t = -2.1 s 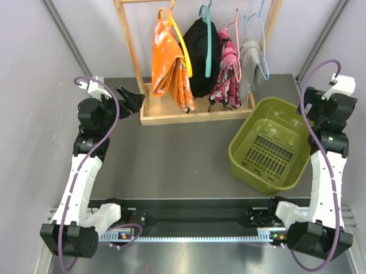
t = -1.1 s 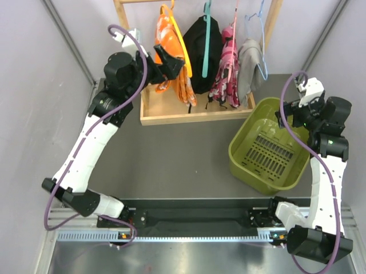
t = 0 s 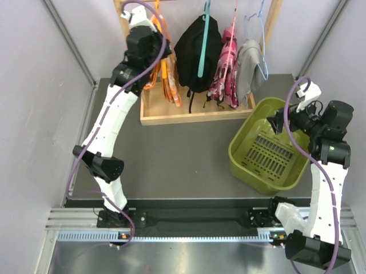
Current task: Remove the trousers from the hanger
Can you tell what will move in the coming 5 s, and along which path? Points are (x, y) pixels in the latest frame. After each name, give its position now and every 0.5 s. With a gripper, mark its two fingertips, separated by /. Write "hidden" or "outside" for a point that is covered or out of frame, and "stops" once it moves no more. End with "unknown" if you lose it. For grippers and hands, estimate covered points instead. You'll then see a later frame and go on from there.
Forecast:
orange tie-dye trousers: (163, 63) (158, 59) (161, 58) (161, 71) (154, 91) (146, 94) (141, 94) (153, 92) (166, 76) (177, 76) (198, 116)
yellow plastic hanger: (161, 37) (152, 35) (153, 36) (146, 48) (136, 75) (127, 83) (121, 88) (125, 99) (133, 116) (135, 130) (137, 127)
robot's left gripper: (165, 42)/(166, 41) (160, 37)/(161, 36) (162, 37)/(163, 36) (153, 59)/(154, 59) (143, 89)/(144, 89) (136, 99)/(136, 99) (134, 105)/(134, 105) (140, 120)/(141, 120) (144, 133)/(145, 133) (144, 142)/(145, 141) (146, 139)/(147, 139)
robot's right gripper: (268, 117)/(289, 107) (255, 129)/(270, 109) (243, 140)/(252, 116) (216, 150)/(215, 125) (156, 142)/(163, 115) (137, 123)/(154, 102) (140, 100)/(140, 99) (160, 83)/(160, 82) (174, 47)/(175, 46) (194, 51)/(195, 49) (209, 92)/(209, 91)

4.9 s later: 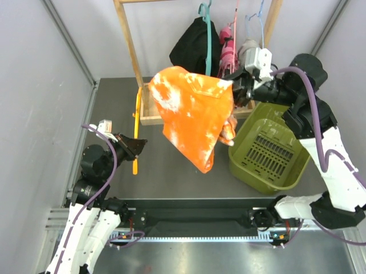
orange tie-dye trousers: (194, 112) (227, 123) (258, 131) (275, 131) (291, 136) (285, 141) (275, 145) (266, 149) stops
yellow plastic hanger: (137, 128) (140, 124) (143, 120) (144, 117) (145, 114) (146, 95) (148, 70) (149, 45) (144, 35) stops
robot's left gripper: (146, 140)/(147, 139) (147, 136)/(148, 136) (151, 131)/(152, 131) (152, 129)/(153, 129) (152, 128)/(153, 128) (152, 117)/(153, 117) (157, 99)/(157, 99) (160, 61)/(161, 60) (154, 39)/(154, 38) (148, 50)/(154, 39) (124, 54)/(139, 45)
robot's right gripper: (206, 87)/(206, 86) (244, 112)/(245, 111) (283, 116)/(284, 116) (310, 119)/(311, 119) (323, 114)/(325, 114) (276, 118)/(285, 118) (261, 124)/(283, 117) (260, 129)/(282, 121) (261, 131)/(281, 124) stops

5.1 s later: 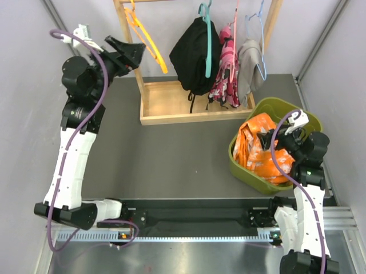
yellow plastic hanger: (146, 36) (134, 35) (134, 35) (134, 36) (134, 36) (134, 36) (137, 36) (139, 36) (141, 36) (143, 36) (146, 36)
black trousers: (196, 56) (196, 56) (198, 55) (199, 51) (198, 50) (191, 52) (184, 77) (177, 100) (175, 113) (176, 117) (184, 109)
teal plastic hanger: (208, 36) (208, 36) (204, 35) (198, 33) (193, 32) (180, 35) (168, 60) (157, 84) (156, 98) (156, 104) (159, 97)
robot's left gripper: (130, 52)/(145, 45) (192, 47)/(210, 47) (199, 44)/(215, 44) (196, 41)/(198, 41) (194, 37)/(196, 37) (178, 41)/(180, 41) (157, 64)/(160, 64) (153, 100)/(155, 100) (152, 112)/(153, 112) (151, 118)/(153, 118) (151, 118)/(152, 118)
robot's right gripper: (258, 132)/(278, 125) (258, 134)/(278, 127) (259, 134)/(279, 127) (259, 132)/(280, 125) (257, 133)/(276, 123) (251, 140)/(267, 124) (236, 149)/(242, 124) (187, 155)/(189, 129) (164, 135)/(175, 111) (168, 114)/(168, 114) (177, 103)/(177, 102)

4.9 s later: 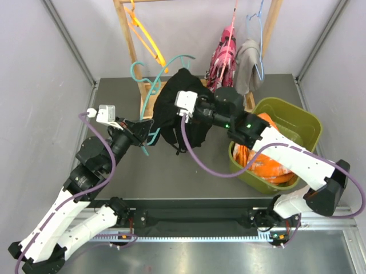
yellow plastic hanger: (146, 36) (146, 36) (147, 36) (148, 36) (146, 37) (146, 37) (146, 37) (147, 36) (146, 36) (142, 36) (139, 35)
black trousers: (182, 111) (190, 101) (192, 106) (247, 81) (291, 112) (285, 127) (285, 137) stops
teal plastic hanger: (159, 98) (160, 94) (155, 117) (153, 118) (155, 117) (161, 108) (161, 86) (162, 54) (162, 33) (158, 28) (159, 32)
pink wire hanger: (229, 41) (229, 41) (229, 41) (232, 41) (236, 42) (231, 41) (228, 41) (229, 41) (229, 41) (228, 41) (225, 41)
robot's left gripper: (151, 119)/(153, 120) (152, 119)/(154, 120) (147, 136)/(149, 136) (139, 139)/(141, 139) (139, 139)/(142, 140) (143, 131)/(145, 132) (144, 114)/(146, 115) (150, 79)/(152, 79) (158, 54)/(161, 54) (154, 43)/(156, 42) (155, 48)/(158, 47)
robot's right gripper: (175, 106)/(175, 105) (186, 90)/(187, 89) (206, 69)/(206, 68) (270, 46)/(270, 45) (330, 62)/(332, 62) (312, 87)/(313, 87) (282, 125)/(286, 126) (272, 124)/(293, 123) (271, 123)/(291, 122) (269, 124)/(289, 122) (267, 124)/(287, 121)

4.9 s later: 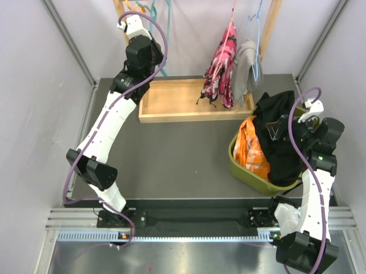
teal plastic hanger: (160, 31) (152, 35) (152, 35) (153, 35) (153, 35) (153, 35) (156, 35) (156, 35) (159, 35) stops
pink camouflage trousers: (220, 69) (220, 69) (220, 69) (220, 69) (220, 69) (227, 64) (219, 60) (213, 66) (204, 75) (195, 92) (191, 103)
pink wire hanger: (225, 41) (226, 41) (226, 41) (226, 41) (226, 41) (230, 38) (218, 36) (209, 41) (197, 51) (183, 68) (177, 80)
robot's left gripper: (156, 48)/(158, 47) (146, 51)/(167, 45) (159, 44)/(178, 44) (211, 55)/(224, 53) (228, 52)/(231, 51) (229, 48)/(230, 47) (218, 42)/(218, 42) (209, 45)/(210, 45) (193, 60)/(193, 60) (180, 82)/(180, 82) (173, 94)/(173, 94)
robot's right gripper: (268, 124)/(287, 121) (267, 123)/(288, 115) (264, 126)/(282, 115) (261, 129)/(280, 118) (261, 129)/(279, 119) (260, 130)/(278, 120) (258, 132)/(275, 121) (254, 141)/(267, 123) (241, 148)/(249, 125) (207, 139)/(214, 116) (184, 115)/(200, 96)

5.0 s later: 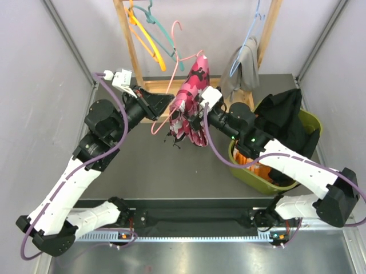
black trousers: (285, 136) (285, 136) (285, 136) (285, 136) (285, 136) (285, 136) (285, 136) (285, 136) (283, 140) stops
pink camouflage trousers: (191, 104) (189, 102) (193, 109) (202, 109) (214, 98) (241, 100) (264, 122) (287, 124) (278, 133) (275, 138) (276, 139)
pink wire hanger: (176, 81) (172, 90) (169, 100) (169, 107) (166, 116) (160, 119) (154, 120) (161, 118) (166, 107) (178, 79) (183, 40)
robot's left gripper: (172, 95)/(173, 95) (168, 105)/(168, 105) (164, 116)/(164, 116) (164, 126)/(164, 126) (160, 134)/(161, 135) (149, 138)/(150, 138) (142, 140)/(142, 141) (147, 139)/(148, 139) (151, 129)/(152, 129) (162, 100)/(163, 100) (174, 63)/(174, 62)
robot's right gripper: (184, 114)/(200, 96) (195, 99)/(196, 98) (196, 101)/(196, 101) (207, 80)/(207, 79) (229, 54)/(229, 53) (259, 58)/(259, 57) (287, 88)/(288, 87) (317, 93)/(319, 93) (287, 109)/(288, 109) (273, 120)/(296, 116) (271, 124)/(294, 120)

